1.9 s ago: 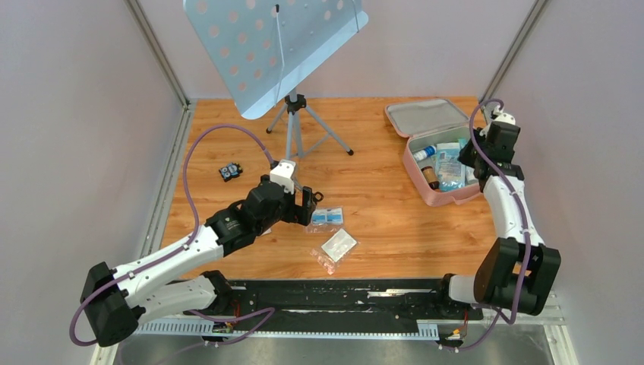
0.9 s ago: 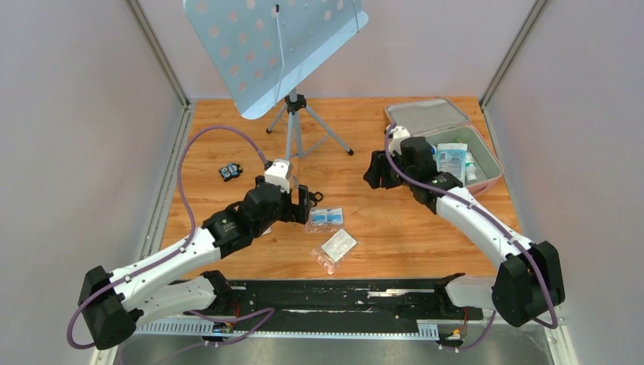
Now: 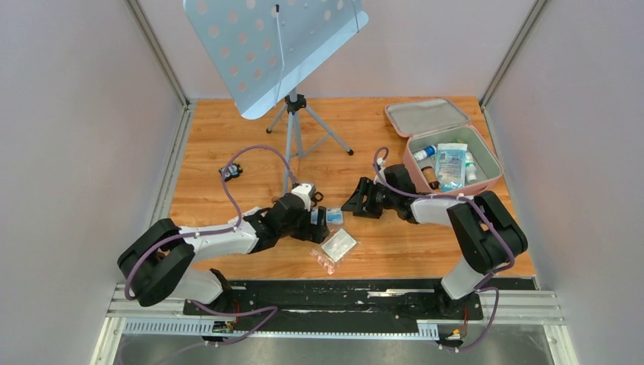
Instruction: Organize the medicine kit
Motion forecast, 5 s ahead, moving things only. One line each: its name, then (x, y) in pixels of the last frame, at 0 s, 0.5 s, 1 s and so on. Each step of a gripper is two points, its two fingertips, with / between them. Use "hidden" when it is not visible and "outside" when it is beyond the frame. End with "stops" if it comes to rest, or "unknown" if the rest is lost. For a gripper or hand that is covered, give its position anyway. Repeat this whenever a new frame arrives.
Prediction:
blue wipes packet: (325, 218) (325, 218) (325, 218) (327, 218) (330, 218) (334, 216) (349, 199) (383, 169) (447, 156) (448, 166) (447, 170)
robot's left gripper: (305, 225)/(328, 231) (310, 220)/(332, 224) (311, 219)/(333, 224) (313, 223)/(327, 225) (319, 225)/(319, 225) (324, 218)/(324, 218) (323, 217)/(327, 218) (308, 202)/(332, 209) (304, 201)/(328, 209) stops
robot's right gripper: (342, 207)/(353, 211) (336, 206)/(344, 212) (333, 207)/(340, 212) (338, 209)/(340, 211) (343, 212)/(349, 215) (339, 213)/(347, 217) (340, 210)/(341, 210) (386, 168)/(387, 168) (460, 153)/(461, 154) (463, 150)/(474, 166) (401, 149)/(416, 155)

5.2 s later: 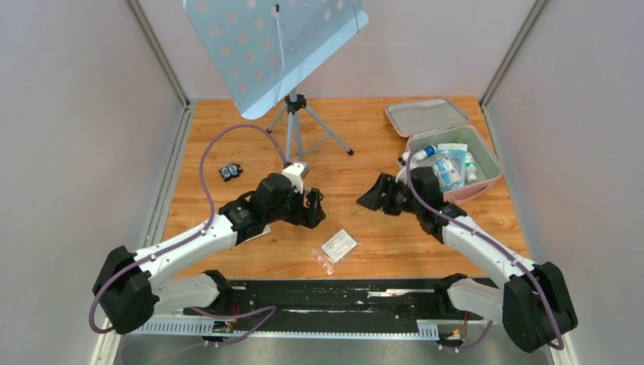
white gauze packet: (336, 249) (336, 249) (334, 249) (333, 247) (334, 241) (342, 218) (413, 177) (460, 152) (466, 141) (460, 151) (448, 158)
robot's left gripper: (302, 208)/(325, 216) (315, 244)/(321, 247) (319, 251)/(320, 252) (325, 251)/(326, 251) (325, 251)/(326, 251) (312, 238)/(326, 245) (312, 220)/(327, 228) stops
robot's right gripper: (358, 199)/(372, 203) (354, 233)/(365, 242) (346, 234)/(355, 243) (339, 234)/(347, 242) (341, 238)/(342, 239) (350, 213)/(351, 214) (435, 152)/(436, 153) (467, 153)/(468, 154) (476, 137)/(477, 138) (464, 152)/(465, 152) (452, 150)/(460, 152)

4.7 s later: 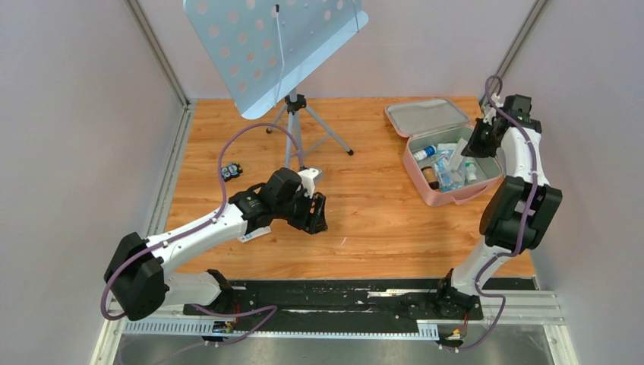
white gauze packet: (457, 156) (444, 158) stops
black-handled scissors: hidden hidden hidden (307, 192) (307, 192) (309, 194) (313, 199) (323, 207) (336, 216) stops
robot's left gripper: (311, 220)/(327, 228) (311, 220)/(327, 228) (307, 215)/(324, 222) (275, 204)/(297, 204) (244, 210)/(266, 203) (237, 214)/(260, 205) stops
robot's right gripper: (463, 153)/(464, 154) (451, 151)/(464, 154) (434, 137)/(450, 141) (343, 188)/(356, 186) (320, 204)/(330, 198) (305, 196)/(314, 189) (316, 203)/(324, 196) (344, 224)/(352, 218) (335, 219)/(347, 207) (333, 225)/(341, 215) (337, 223)/(344, 213)

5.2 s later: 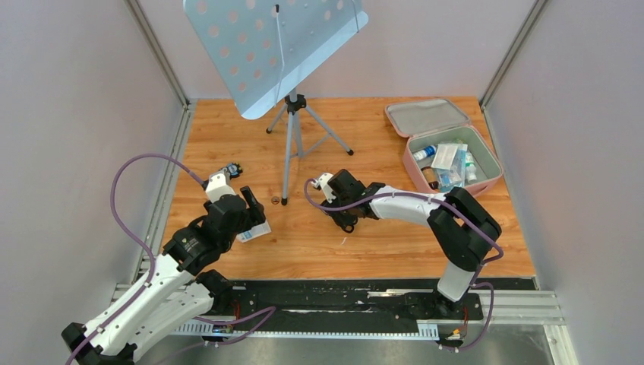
robot's left gripper: (239, 214)/(261, 205) (239, 214)/(261, 205) (239, 214)/(261, 205) (241, 213)/(264, 205) (241, 213)/(264, 205) (241, 213)/(264, 205) (241, 213)/(264, 205) (241, 213)/(264, 205) (244, 213)/(267, 206) (272, 214)/(295, 214) (288, 219)/(314, 220)
robot's right gripper: (339, 222)/(346, 215) (340, 222)/(345, 217) (347, 219)/(350, 216) (345, 208)/(350, 204) (335, 217)/(343, 213) (334, 219)/(342, 214) (337, 218)/(339, 216) (340, 213)/(342, 212) (347, 199)/(349, 198) (350, 210)/(356, 208) (347, 216)/(355, 215)

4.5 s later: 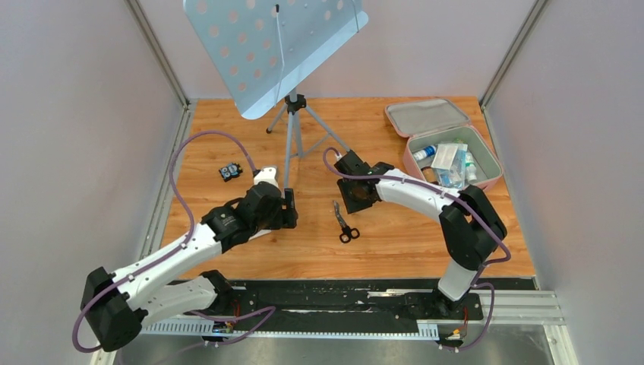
black-handled scissors: (344, 223) (344, 223) (344, 223) (343, 223) (342, 223) (342, 223) (342, 223) (340, 221) (338, 220) (348, 212) (379, 189)
robot's left gripper: (273, 215)/(296, 215) (288, 219)/(314, 220) (286, 220)/(310, 220) (289, 223)/(312, 223) (290, 223)/(313, 222) (291, 222)/(313, 221) (290, 221)/(313, 220) (290, 221)/(313, 220) (290, 221)/(313, 220) (301, 218)/(322, 217) (305, 218)/(325, 217)
robot's right gripper: (350, 211)/(357, 209) (347, 216)/(354, 215) (336, 213)/(345, 212) (331, 216)/(338, 214) (335, 214)/(338, 213) (335, 211)/(342, 209) (333, 217)/(339, 215) (334, 216)/(337, 215) (333, 210)/(336, 209) (344, 202)/(346, 202) (374, 175)/(377, 175)

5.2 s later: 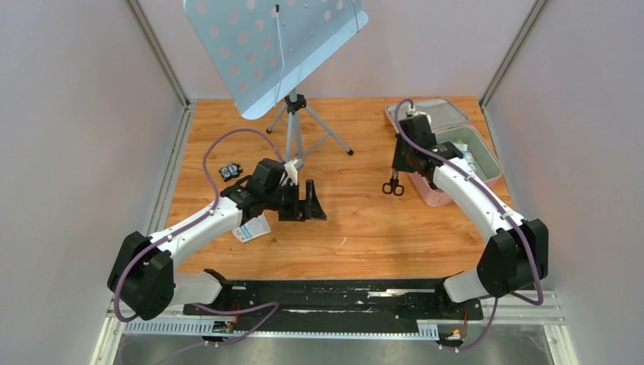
black-handled scissors: (394, 178) (388, 190) (383, 191) (381, 190) (379, 189) (379, 189) (384, 206) stops
robot's right gripper: (397, 164)/(400, 164) (454, 147)/(456, 148) (416, 161)/(425, 164) (384, 187)/(394, 190) (379, 186)/(387, 188) (379, 184)/(384, 185) (382, 201)/(386, 201) (381, 205)/(387, 205) (385, 201)/(386, 201) (387, 191)/(391, 191) (379, 199)/(387, 200)

